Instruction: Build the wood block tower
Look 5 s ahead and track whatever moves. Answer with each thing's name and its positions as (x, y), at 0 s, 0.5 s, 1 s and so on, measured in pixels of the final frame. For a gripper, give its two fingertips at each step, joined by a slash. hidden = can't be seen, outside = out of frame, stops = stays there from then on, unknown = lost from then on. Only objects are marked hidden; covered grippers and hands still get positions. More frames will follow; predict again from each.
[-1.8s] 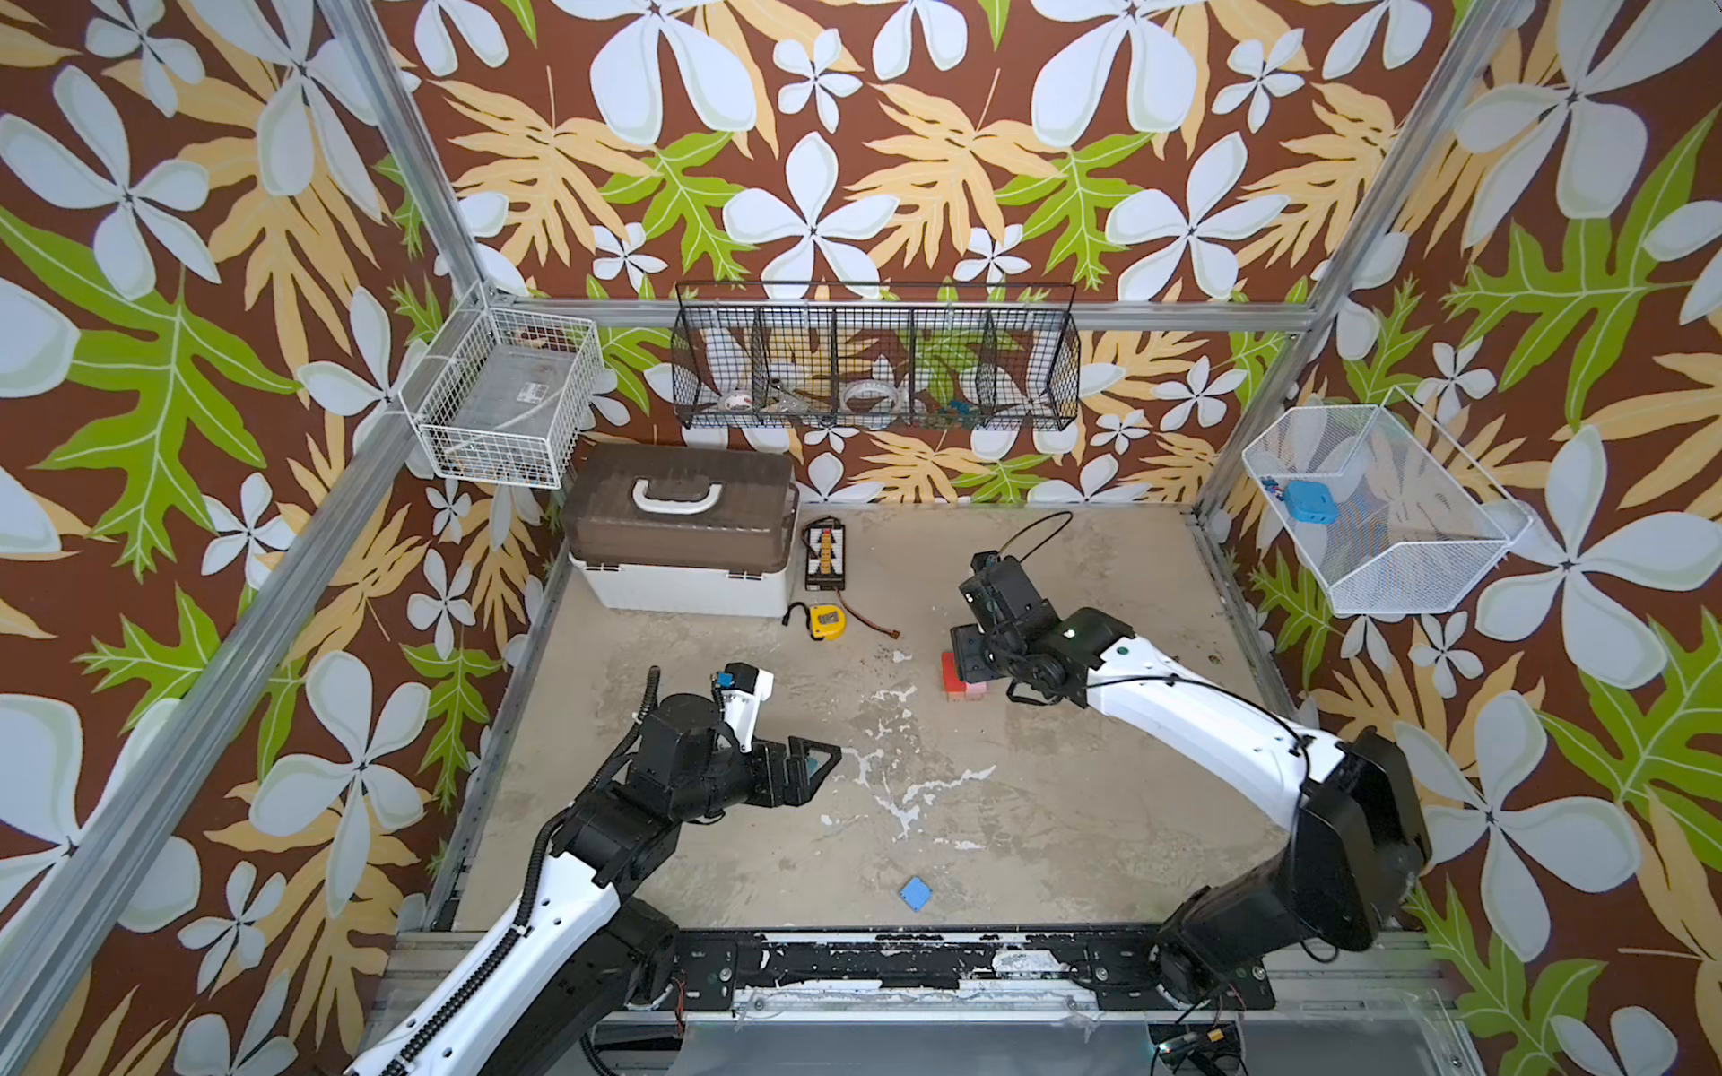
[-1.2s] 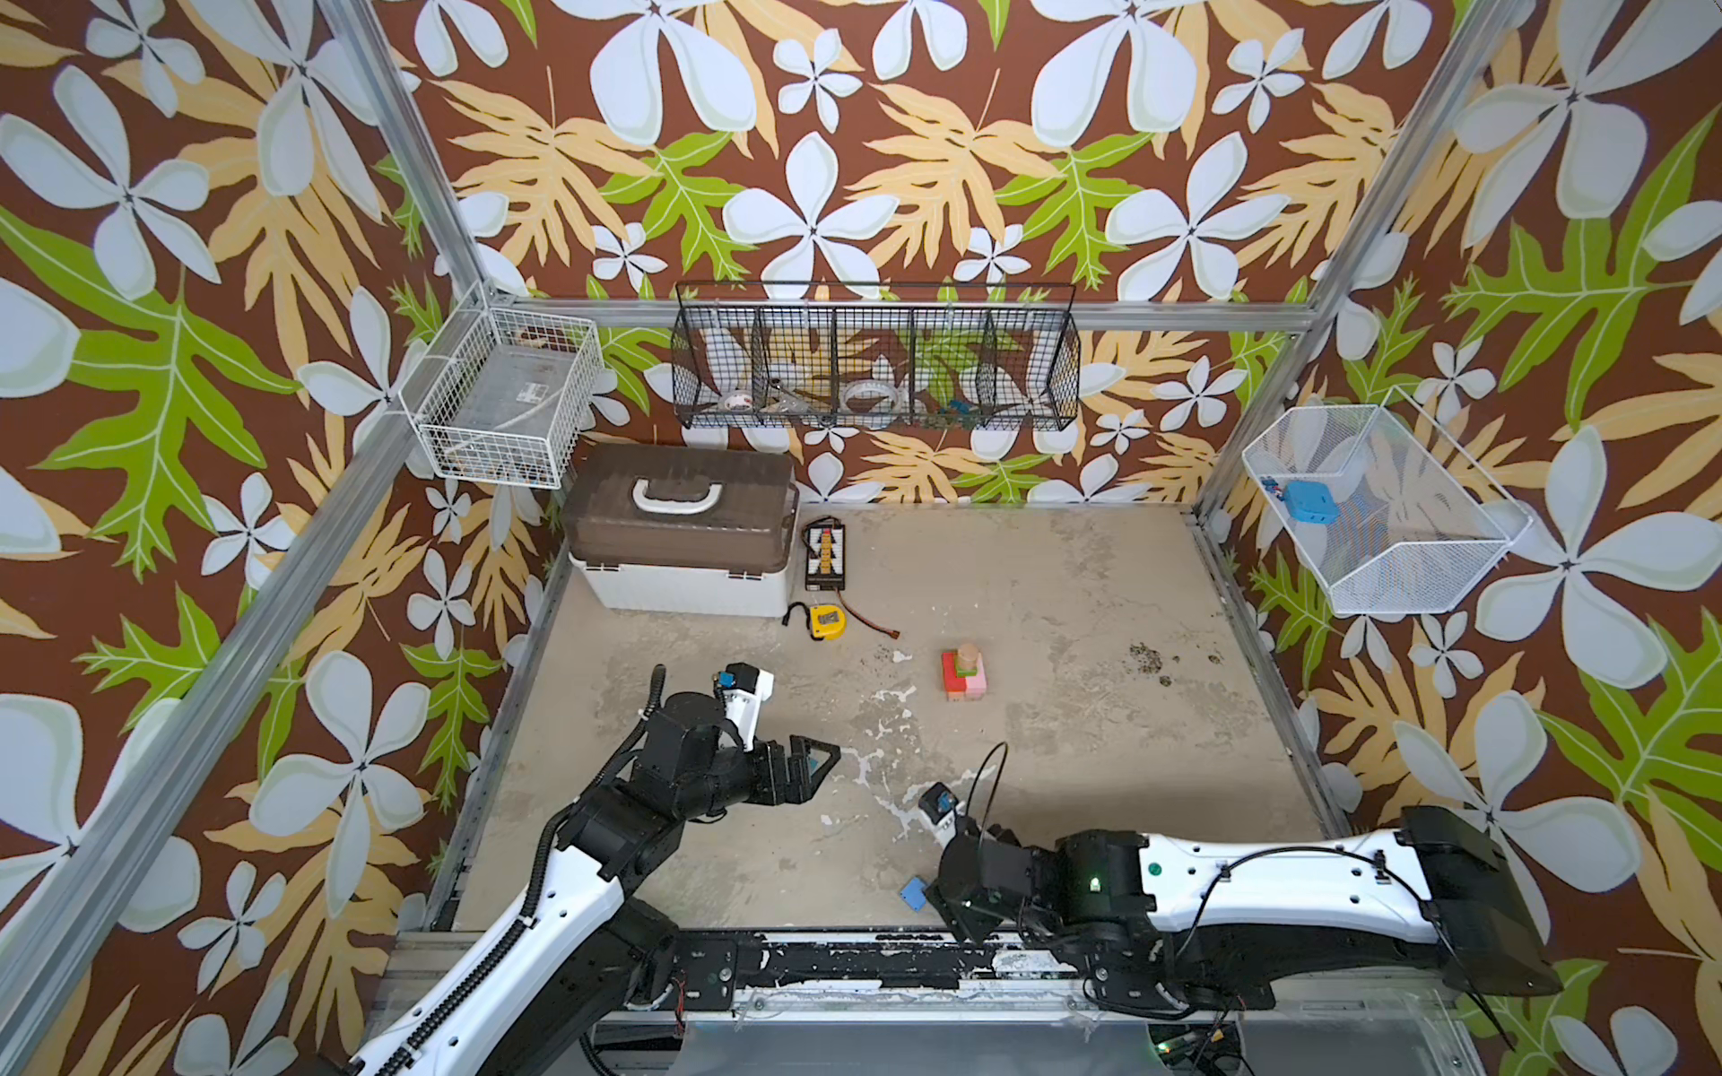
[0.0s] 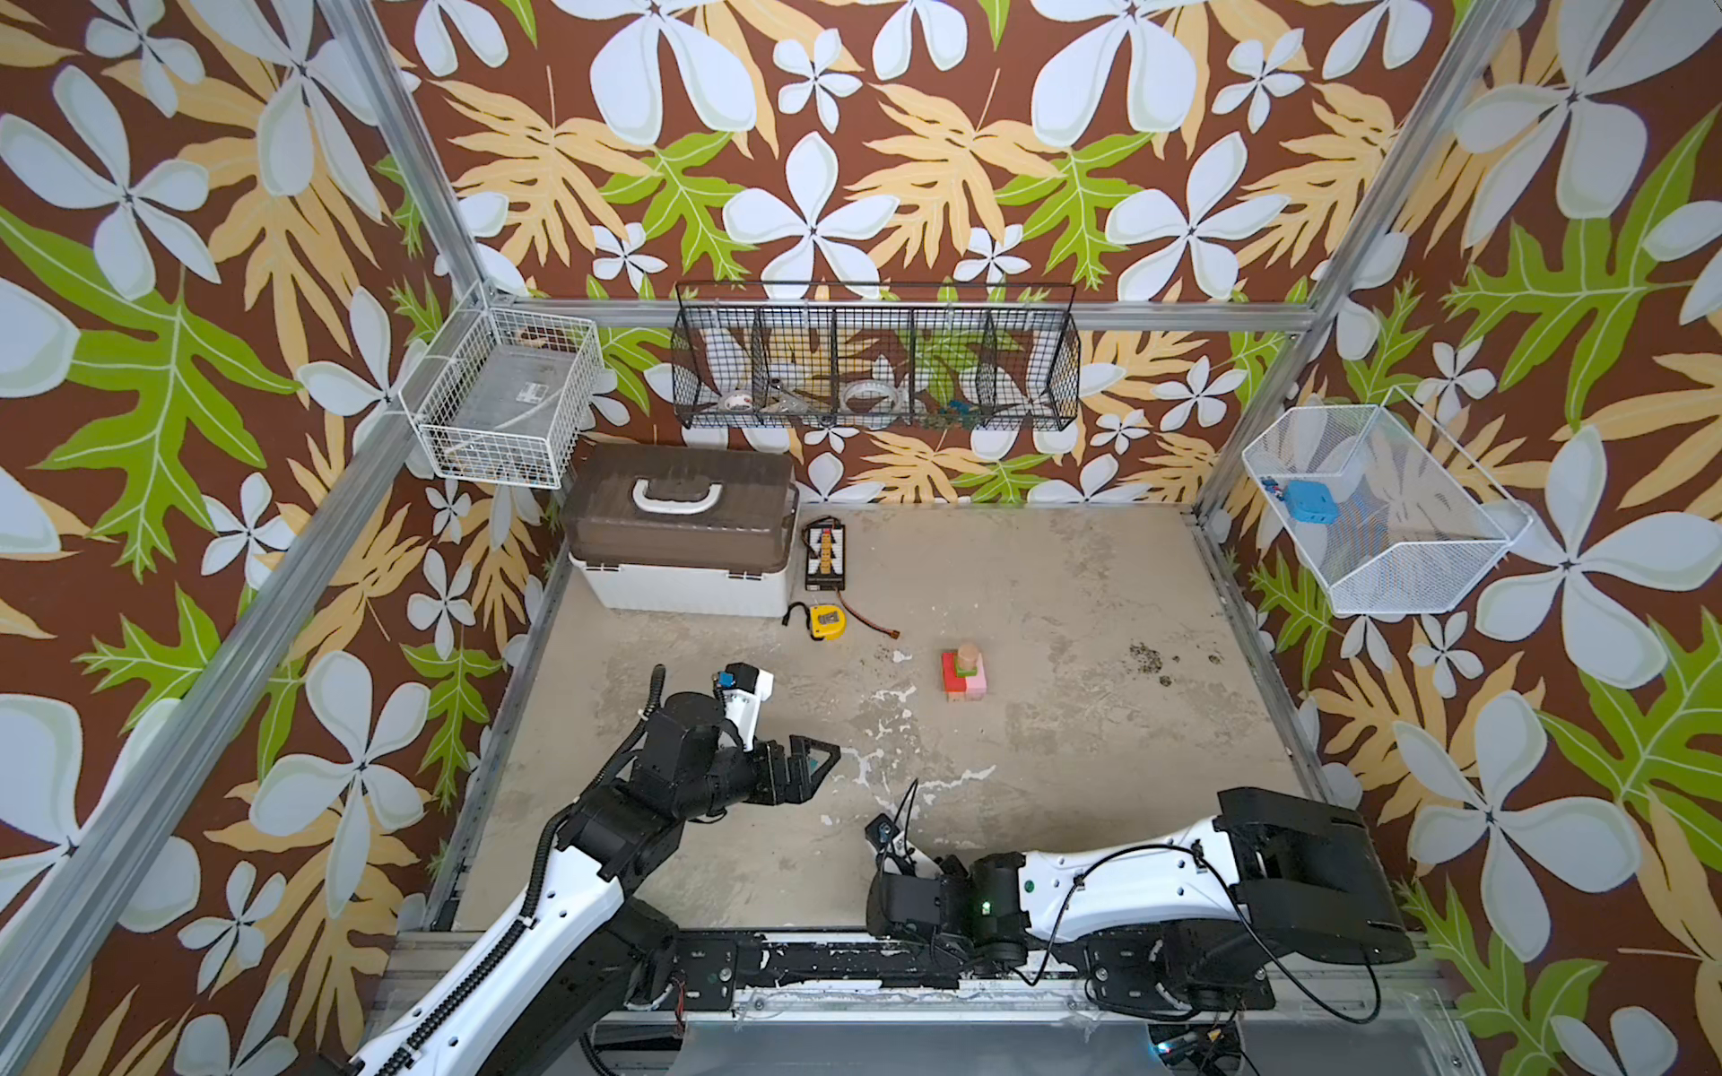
robot's right gripper: (898, 911)/(922, 887) (897, 899)/(912, 884) (902, 793)/(920, 783) (956, 586)/(976, 585) (1024, 599)/(1043, 600) (990, 620)/(1008, 620) (964, 640)/(982, 639) (966, 652)/(984, 651) stops

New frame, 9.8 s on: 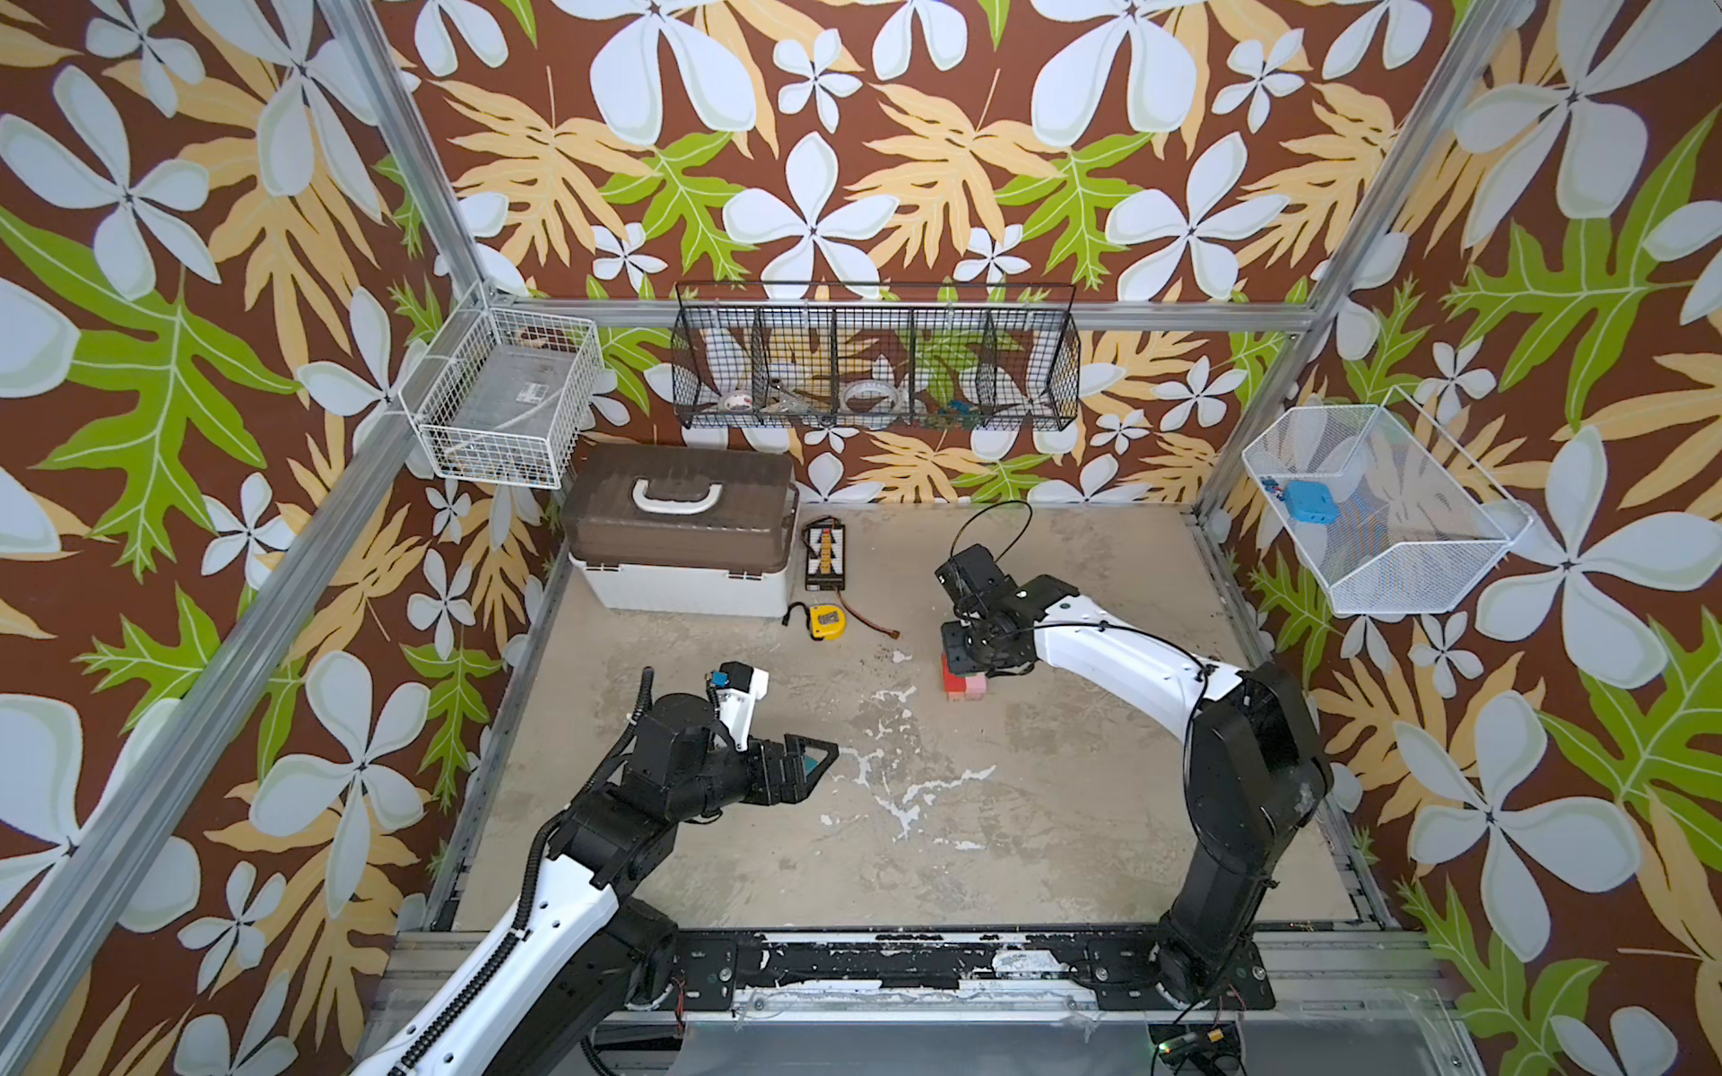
robot's left gripper: (786, 749)/(837, 751) (786, 749)/(837, 751) (786, 749)/(837, 751) (786, 749)/(837, 751) (786, 749)/(837, 751) (754, 730)/(806, 721) (685, 709)/(737, 683) stops
robot's right gripper: (956, 655)/(981, 651) (957, 657)/(981, 654) (957, 659)/(982, 655) (957, 659)/(981, 656) (957, 658)/(982, 654) (937, 647)/(990, 637) (829, 725)/(880, 699) (773, 768)/(817, 736) (783, 768)/(824, 737) (818, 764)/(862, 736) (814, 765)/(859, 739)

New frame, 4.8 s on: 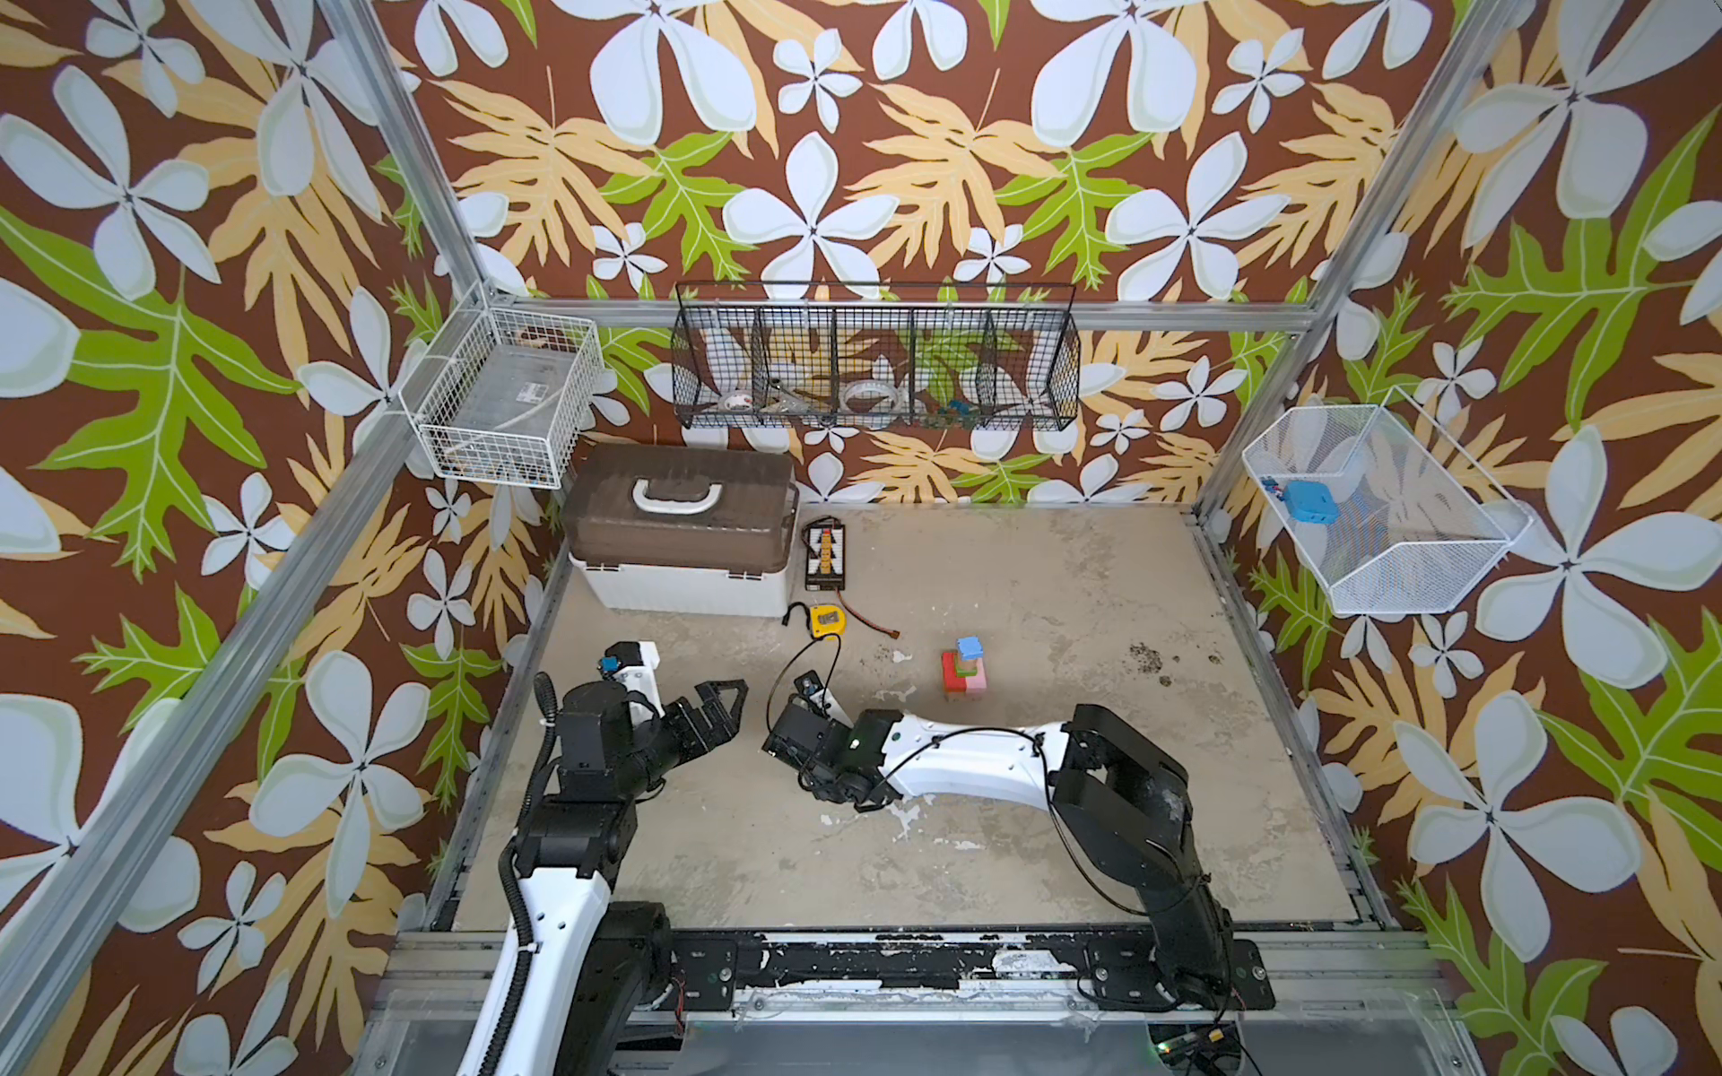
teal block: hidden hidden hidden hidden hidden hidden (939, 651) (955, 638) (959, 619) (953, 621) (968, 639)
robot's left gripper: (695, 710)/(745, 685) (696, 711)/(746, 686) (697, 711)/(747, 687) (697, 711)/(747, 687) (697, 711)/(747, 687) (697, 711)/(747, 687) (698, 711)/(748, 687) (699, 711)/(748, 688) (699, 712)/(749, 688) (709, 711)/(757, 691) (738, 714)/(783, 703)
robot's right gripper: (820, 760)/(864, 734) (818, 764)/(859, 741) (829, 762)/(865, 743) (827, 762)/(852, 749) (828, 759)/(849, 748) (833, 742)/(848, 734) (885, 692)/(902, 684) (983, 600)/(1002, 594) (919, 624)/(931, 607) (953, 632)/(953, 614) (969, 657)/(966, 640)

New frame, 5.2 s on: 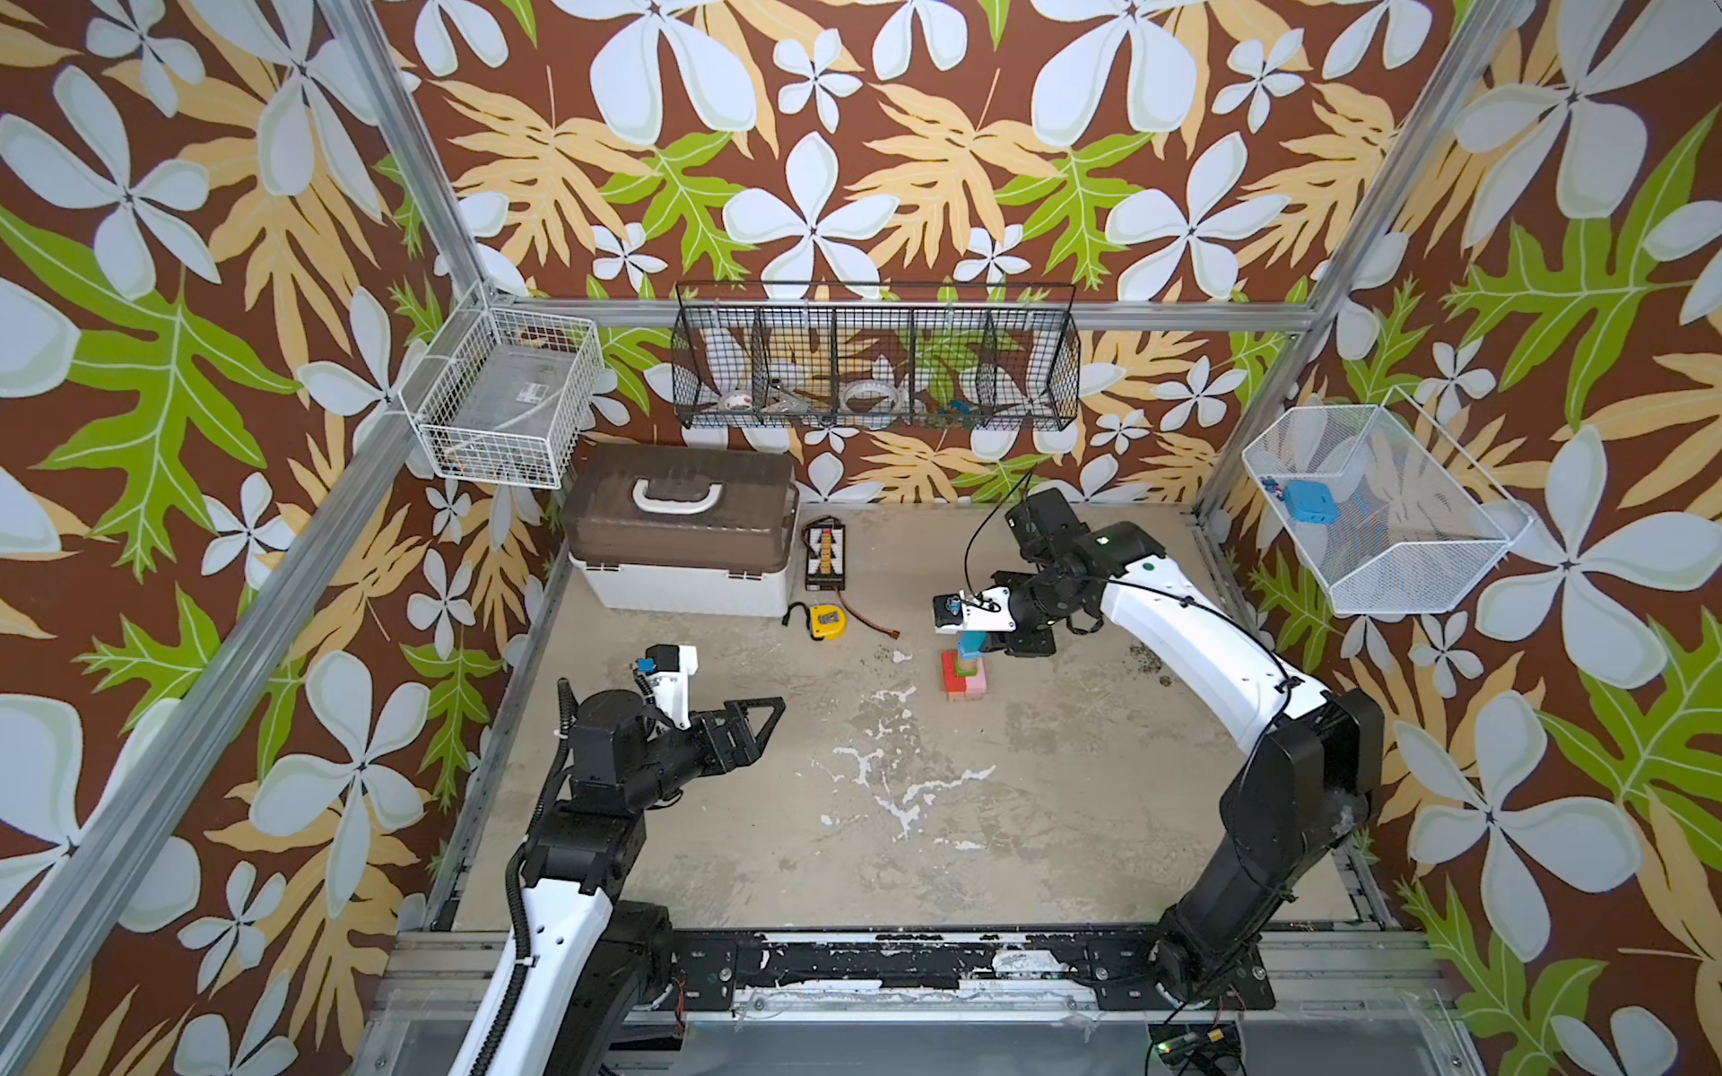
robot's right gripper: (980, 649)/(977, 633) (965, 646)/(961, 630) (969, 659)/(965, 643) (970, 652)/(966, 637) (966, 649)/(963, 634) (969, 648)/(966, 633) (968, 648)/(966, 633) (967, 650)/(965, 635) (968, 650)/(965, 631) (968, 652)/(964, 628) (973, 636)/(970, 596)

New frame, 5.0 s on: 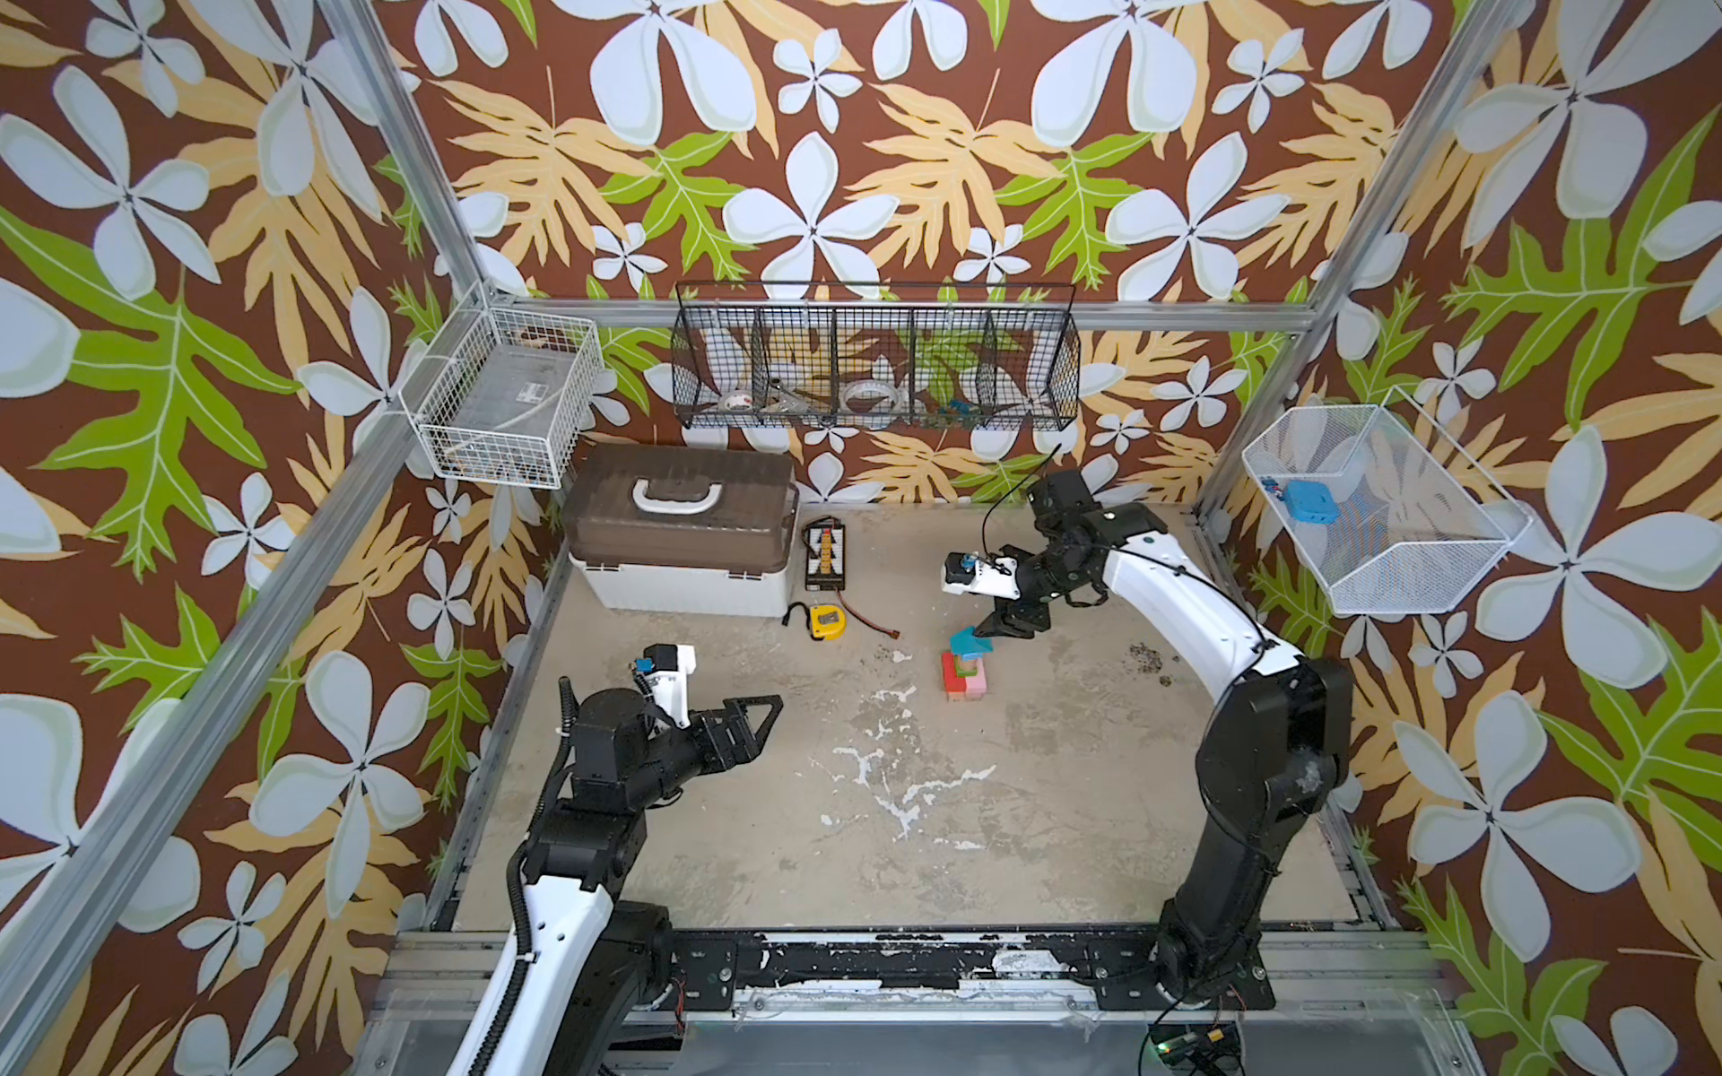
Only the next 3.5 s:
robot's left gripper: (735, 713)/(781, 702) (732, 711)/(778, 700) (713, 703)/(763, 691) (708, 681)/(757, 676) (688, 660)/(736, 643) (629, 665)/(697, 648) (654, 666)/(720, 660) (654, 658)/(721, 655)
robot's right gripper: (973, 636)/(970, 596) (1015, 583)/(1028, 542) (1083, 614)/(1128, 596) (1159, 665)/(1213, 677) (1136, 666)/(1192, 676) (1095, 655)/(1162, 653) stops

